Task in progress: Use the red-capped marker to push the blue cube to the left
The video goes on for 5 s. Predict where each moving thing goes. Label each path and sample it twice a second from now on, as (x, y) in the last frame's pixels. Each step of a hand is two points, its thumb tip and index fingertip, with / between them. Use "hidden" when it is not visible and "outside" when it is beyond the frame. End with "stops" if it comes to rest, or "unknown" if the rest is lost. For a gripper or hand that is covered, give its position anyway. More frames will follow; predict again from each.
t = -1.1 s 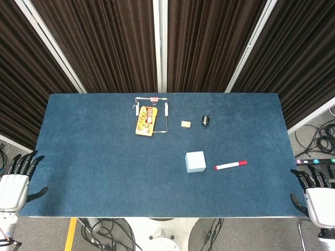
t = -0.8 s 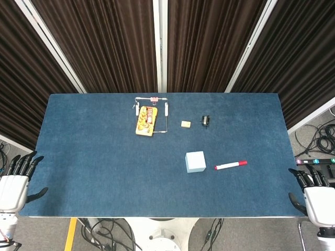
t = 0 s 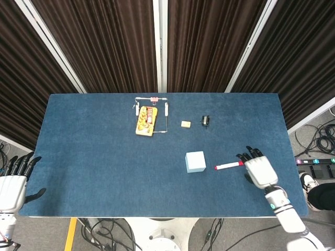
red-capped white marker: (231, 165) (231, 165) (230, 165) (233, 164) (226, 161) (203, 161) (180, 163) (182, 165) (163, 175) (153, 175) (184, 167)
light blue cube: (195, 162) (195, 162) (195, 162) (195, 162) (193, 162) (179, 165) (157, 171) (157, 172) (138, 179) (127, 180) (127, 180)
right robot hand: (245, 175)/(237, 155) (232, 168)/(227, 155) (231, 169)/(226, 156) (233, 166)/(230, 155) (226, 164)/(222, 151) (203, 163)/(198, 151) (181, 165)/(175, 153) (183, 167)/(176, 156) (164, 177)/(156, 167) (154, 176)/(147, 166) (185, 169)/(177, 157)

